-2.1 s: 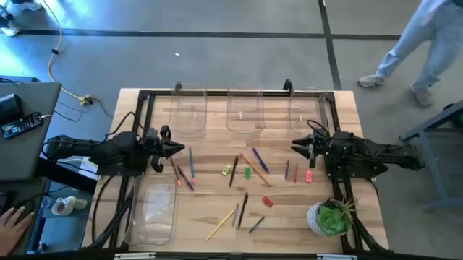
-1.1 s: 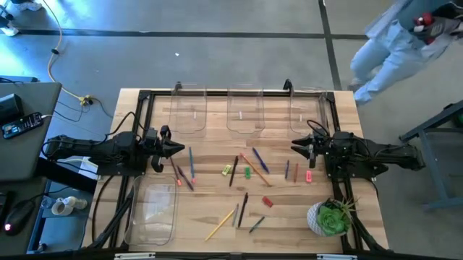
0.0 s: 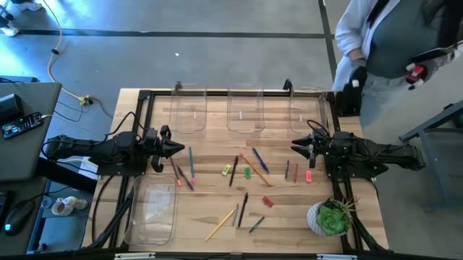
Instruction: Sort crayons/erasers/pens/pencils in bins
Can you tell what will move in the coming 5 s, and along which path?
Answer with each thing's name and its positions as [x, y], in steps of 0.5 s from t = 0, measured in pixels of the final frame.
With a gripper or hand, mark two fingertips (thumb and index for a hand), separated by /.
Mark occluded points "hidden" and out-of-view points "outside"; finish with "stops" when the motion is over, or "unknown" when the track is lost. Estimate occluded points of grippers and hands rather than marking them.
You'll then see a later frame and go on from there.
gloved hand on the left: [360, 84]/[354, 85] [356, 84]/[355, 88] [364, 103]/[360, 110] [366, 111]/[363, 119] [369, 117]/[362, 126] [367, 118]/[363, 127] [368, 118]/[363, 129] [368, 120]/[361, 130] stops
gloved hand on the right: [409, 67]/[412, 87] [397, 78]/[398, 97] [394, 92]/[389, 110] [393, 97]/[387, 117] [393, 98]/[388, 118] [394, 101]/[390, 120] [395, 100]/[392, 120] [394, 100]/[388, 120] [390, 103]/[384, 122] [390, 100]/[385, 120] [394, 90]/[391, 110]
robot's left gripper: [185, 148]/[185, 148] [182, 138]/[182, 138] [178, 133]/[178, 133] [183, 131]/[182, 133] [181, 129]/[182, 130] [180, 141]/[182, 141] [178, 151]/[182, 151] [172, 157]/[177, 157] [169, 159]/[174, 159] stops

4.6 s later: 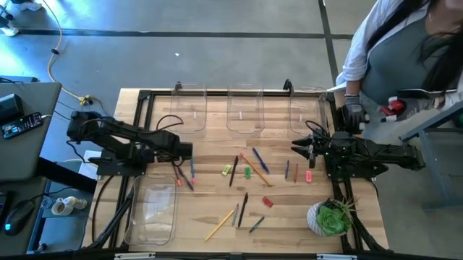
brown pencil with pink eraser cap: [174, 168] [174, 168] [174, 168] [174, 168] [174, 168] [176, 167] [181, 165] [190, 156] [200, 129] [194, 107] [187, 102]
gloved hand on the left: [367, 117]/[362, 127] [367, 117]/[359, 128] [368, 118]/[359, 128] [368, 118]/[358, 127] [368, 118]/[358, 128] [364, 112]/[364, 122] outside outside outside outside [437, 53]/[438, 60]
gloved hand on the right: [391, 100]/[386, 120] [395, 88]/[392, 108] [396, 76]/[397, 96] [400, 71]/[403, 90] [420, 66]/[428, 83] outside outside outside outside outside outside
robot's left gripper: [167, 158]/[172, 158] [169, 160]/[173, 160] [171, 159]/[172, 159] [171, 158]/[172, 158] [173, 157]/[173, 157] [175, 158]/[175, 158] [180, 158]/[181, 158] [194, 151]/[194, 151] [202, 122]/[203, 122] [190, 94]/[191, 94] [188, 94]/[189, 94]

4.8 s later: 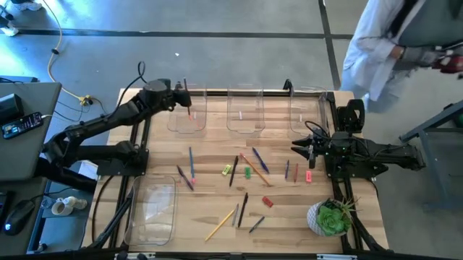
brown pencil with pink eraser cap: [187, 99] [187, 107] [186, 110] [185, 113] [186, 116] [187, 118] [189, 120] stops
gloved hand on the left: [444, 52]/[441, 59] [426, 56]/[433, 62] [422, 56]/[431, 62] [420, 56]/[428, 63] [419, 58]/[427, 65] [421, 59]/[428, 66] [423, 59]/[430, 66] [425, 59]/[433, 66] [402, 78]/[403, 87] [379, 98]/[374, 108] [368, 98]/[358, 108]
gloved hand on the right: outside [425, 71]/[435, 89] [423, 70]/[430, 88] [419, 71]/[425, 89] [418, 72]/[424, 91] [420, 73]/[427, 92] [422, 73]/[430, 92] [425, 74]/[433, 92] [429, 74]/[438, 92] [432, 74]/[442, 92] [430, 75]/[438, 94]
robot's left gripper: [186, 91]/[187, 91] [188, 98]/[189, 98] [187, 104]/[188, 104] [186, 106]/[186, 106] [187, 111]/[188, 111] [186, 111]/[189, 112] [192, 99]/[197, 102] [194, 106]/[197, 109] [200, 124]/[202, 128] [203, 144]/[207, 147] [197, 156]/[201, 159]

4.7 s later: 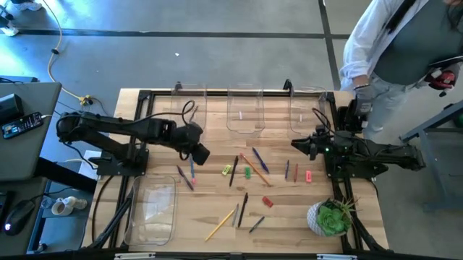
blue pen: [260, 160] [260, 160] [260, 160] [260, 160] [260, 160] [260, 160] [260, 160] [262, 160] [263, 159] [265, 156] [270, 147]
gloved hand on the left: [370, 105]/[362, 116] [366, 93]/[355, 103] [361, 80]/[349, 90] [358, 78]/[346, 87] [355, 81]/[343, 89] [353, 82]/[340, 91] [354, 82]/[341, 92] [354, 84]/[343, 94] [368, 94]/[358, 105] [375, 94]/[366, 106] [372, 83]/[363, 94]
gloved hand on the right: [434, 74]/[443, 92] [427, 76]/[435, 94] [420, 77]/[426, 96] [416, 77]/[421, 96] [415, 76]/[420, 95] [415, 76]/[420, 95] [417, 76]/[422, 95] [423, 74]/[432, 93] [439, 70]/[451, 84] [442, 71]/[454, 86] [431, 75]/[439, 92]
robot's left gripper: [202, 149]/[206, 152] [190, 155]/[194, 158] [180, 149]/[184, 152] [177, 142]/[181, 146] [175, 138]/[179, 141] [175, 137]/[179, 141] [175, 137]/[179, 141] [175, 137]/[179, 141] [175, 137]/[179, 141] [175, 133]/[179, 137] [176, 133]/[180, 137]
robot's right gripper: [290, 143]/[291, 141] [289, 142]/[290, 139] [281, 147]/[284, 143] [272, 153]/[276, 150] [263, 159]/[267, 155] [258, 162]/[263, 159] [260, 162]/[265, 159] [264, 161]/[267, 159] [266, 161]/[266, 160] [269, 159]/[269, 159] [268, 144]/[268, 144]

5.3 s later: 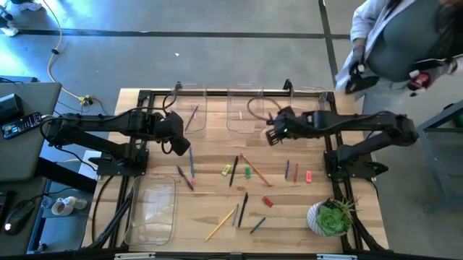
blue pen: [276, 133] [297, 110] [306, 104] [305, 109] [305, 114] stops
gloved hand on the left: [361, 69]/[352, 75] [356, 61]/[347, 66] [357, 64]/[349, 69] [357, 64]/[348, 69] [357, 65]/[347, 70] [357, 66]/[348, 71] [358, 67]/[348, 72] [359, 68]/[348, 73] [357, 68]/[347, 72] stops
gloved hand on the right: [412, 74]/[415, 93] [403, 70]/[403, 89] [407, 71]/[407, 90] [407, 72]/[407, 91] [407, 72]/[408, 92] [408, 72]/[410, 92] [409, 73]/[411, 92] [410, 73]/[412, 93] [408, 74]/[409, 93] stops
robot's left gripper: [179, 132]/[183, 136] [178, 133]/[183, 135] [181, 140]/[186, 142] [182, 148]/[188, 150] [185, 158]/[190, 158] [195, 165]/[200, 165] [208, 164]/[213, 164] [220, 154]/[225, 155] [229, 142]/[234, 143] [220, 142]/[225, 144] [222, 155]/[227, 158]
robot's right gripper: [276, 128]/[276, 128] [295, 103]/[296, 103] [304, 104]/[305, 103] [305, 111]/[305, 110] [304, 115]/[304, 115] [305, 116]/[305, 116] [303, 117]/[307, 114] [303, 111]/[307, 108] [304, 108]/[309, 105] [304, 107]/[309, 105] [300, 110]/[304, 107]

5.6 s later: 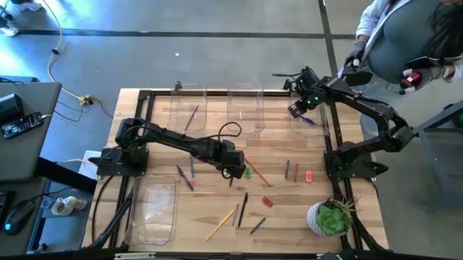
gloved hand on the left: [356, 63]/[346, 66] [358, 65]/[348, 68] [371, 62]/[362, 70] [394, 53]/[389, 67] [405, 38]/[408, 49] [406, 21]/[415, 27] [396, 21]/[406, 26] [394, 23]/[404, 28] [392, 21]/[400, 25] stops
gloved hand on the right: [405, 72]/[405, 92] [411, 74]/[412, 93] [417, 75]/[422, 94] [426, 76]/[434, 95] [427, 76]/[434, 95] [417, 74]/[422, 93] [411, 73]/[416, 92] [413, 73]/[419, 92] [410, 72]/[415, 91] stops
robot's left gripper: [224, 163]/[231, 167] [222, 162]/[230, 166] [221, 167]/[228, 170] [220, 169]/[227, 172] [221, 170]/[223, 172] [222, 170]/[224, 171] [219, 169]/[221, 170] [220, 161]/[222, 162] [228, 143]/[230, 144] [240, 120]/[242, 121] [237, 116]/[239, 117]

